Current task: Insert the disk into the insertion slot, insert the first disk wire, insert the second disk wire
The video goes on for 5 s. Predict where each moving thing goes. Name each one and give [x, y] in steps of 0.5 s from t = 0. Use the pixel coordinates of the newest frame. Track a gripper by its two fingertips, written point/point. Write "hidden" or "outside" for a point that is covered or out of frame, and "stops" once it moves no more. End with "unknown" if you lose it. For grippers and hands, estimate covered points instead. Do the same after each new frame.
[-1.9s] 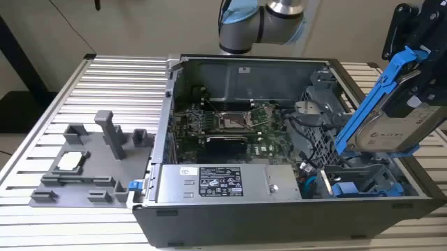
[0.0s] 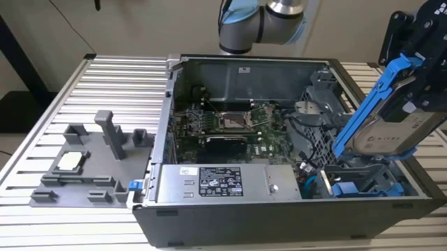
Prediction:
hard disk in blue caddy: [395, 115] [391, 120] [387, 125] [383, 130] [381, 134] [379, 138] [377, 142] [376, 144] [375, 146] [374, 149] [372, 153]
gripper: [381, 106]/[391, 118] [377, 111]/[387, 123] [374, 115]/[384, 128] [372, 120]/[382, 132] [371, 123]/[380, 136] [369, 127]/[379, 139] [368, 130]/[377, 143] [368, 133]/[377, 145] [367, 136]/[376, 148] [365, 139]/[373, 151] [362, 142]/[370, 154]

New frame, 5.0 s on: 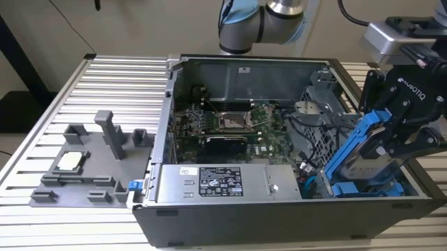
hard disk in blue caddy: [372, 153] [371, 156] [369, 159] [367, 162] [366, 165] [365, 167] [364, 168] [362, 171] [360, 174] [358, 177] [356, 179]
gripper: [362, 142]/[370, 154] [359, 146]/[367, 158] [357, 149]/[365, 161] [353, 152]/[361, 164] [350, 154]/[357, 165] [348, 156]/[355, 168] [348, 156]/[355, 168] [347, 155]/[356, 169] [348, 153]/[357, 169] [352, 148]/[362, 164] [356, 143]/[367, 160]

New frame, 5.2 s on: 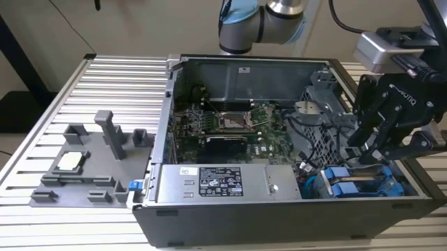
gripper: [356, 143]/[368, 159] [358, 138]/[369, 154] [360, 131]/[369, 147] [361, 127]/[371, 143] [362, 127]/[372, 143] [364, 126]/[374, 141] [365, 125]/[376, 141] [368, 125]/[379, 141] [372, 126]/[384, 142] [377, 126]/[389, 142] [379, 126]/[391, 141]

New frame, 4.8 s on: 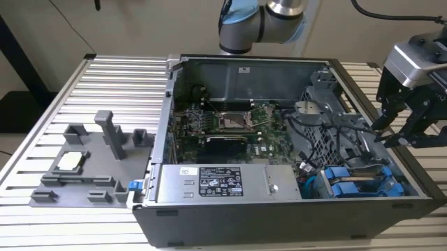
gripper: [379, 126]/[391, 141] [378, 126]/[390, 142] [377, 126]/[389, 142] [377, 126]/[389, 142] [380, 131]/[385, 137] [381, 131]/[385, 136] [381, 131]/[385, 136] [380, 132]/[384, 136] [376, 133]/[380, 138] [376, 135]/[380, 140] [378, 139]/[381, 144]

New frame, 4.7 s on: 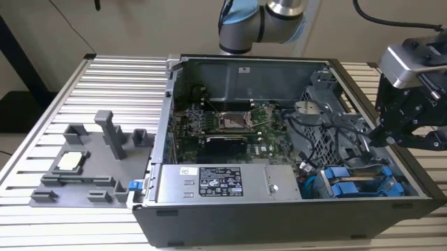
gripper: [377, 136]/[380, 141] [378, 141]/[381, 146] [377, 142]/[381, 147] [377, 145]/[380, 149] [376, 149]/[379, 154] [374, 153]/[377, 158] [372, 155]/[376, 160] [373, 157]/[376, 161] stops

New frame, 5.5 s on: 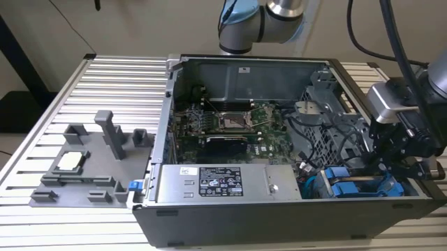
gripper: [372, 161]/[375, 166] [371, 162]/[374, 167] [371, 162]/[374, 167] [370, 162]/[373, 168] [371, 159]/[376, 168] [377, 152]/[383, 161] [385, 143]/[391, 152] [389, 139]/[395, 148] [389, 139]/[395, 148] [386, 135]/[392, 144] [381, 130]/[387, 139]

